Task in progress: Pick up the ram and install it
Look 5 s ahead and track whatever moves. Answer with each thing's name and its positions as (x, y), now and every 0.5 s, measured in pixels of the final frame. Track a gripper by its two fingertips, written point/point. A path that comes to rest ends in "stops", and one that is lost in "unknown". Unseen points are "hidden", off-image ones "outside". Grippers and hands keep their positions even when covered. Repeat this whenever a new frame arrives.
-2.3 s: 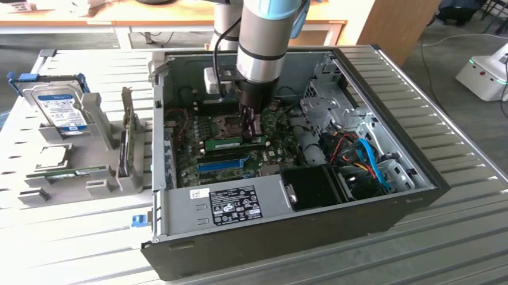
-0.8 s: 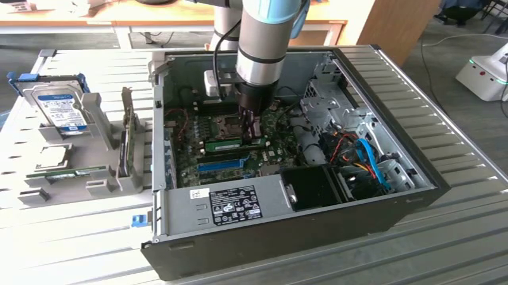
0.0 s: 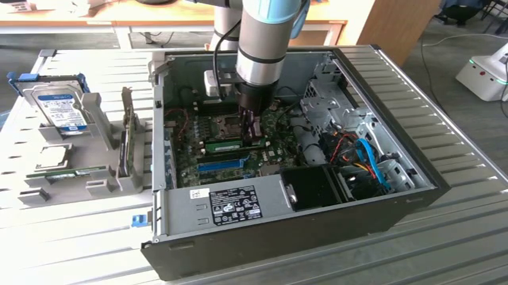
black robot gripper: (246, 147)/(248, 140) (246, 146)/(249, 139) (246, 145)/(249, 137) (245, 144)/(250, 136) (245, 142)/(250, 135) (245, 139)/(251, 131) (245, 135)/(251, 127) (245, 132)/(252, 123) (245, 128)/(252, 119) (245, 125)/(253, 115) (245, 122)/(253, 112)

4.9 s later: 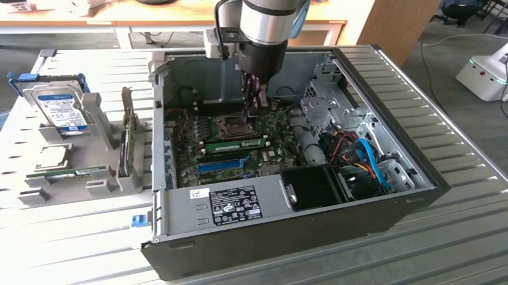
black robot gripper: (245, 123)/(253, 113) (245, 120)/(254, 109) (246, 116)/(255, 106) (247, 112)/(256, 102) (248, 109)/(257, 98) (248, 106)/(257, 95) (249, 103)/(258, 92) stops

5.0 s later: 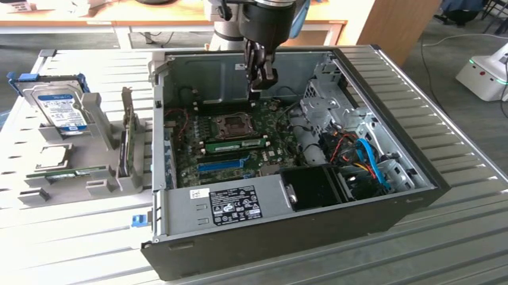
black robot gripper: (249, 101)/(257, 90) (249, 101)/(257, 90) (249, 101)/(257, 91) (249, 104)/(257, 93) (248, 106)/(256, 96) (247, 109)/(255, 99) (247, 111)/(255, 101) (247, 114)/(254, 104) (246, 116)/(254, 106) (246, 118)/(253, 109) (246, 121)/(253, 111)

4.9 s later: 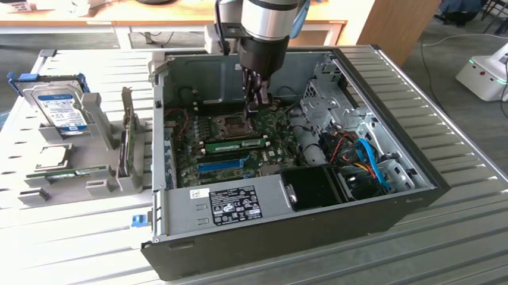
black robot gripper: (246, 120)/(253, 111) (246, 122)/(253, 113) (246, 124)/(252, 115) (246, 126)/(252, 117) (246, 128)/(252, 119) (246, 130)/(252, 121) (245, 131)/(252, 123) (245, 132)/(252, 124) (245, 133)/(252, 125) (247, 133)/(253, 125) (250, 133)/(257, 124)

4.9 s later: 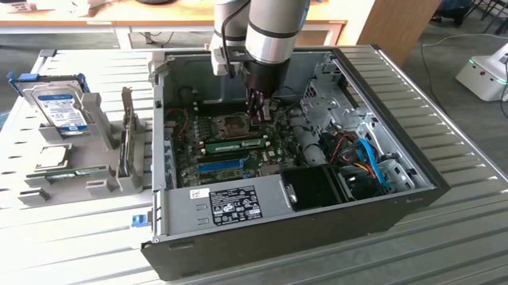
black robot gripper: (249, 133)/(256, 124) (254, 132)/(261, 124) (257, 131)/(264, 123) (259, 131)/(266, 123) (261, 131)/(268, 123) (261, 133)/(268, 125) (261, 135)/(268, 127) stops

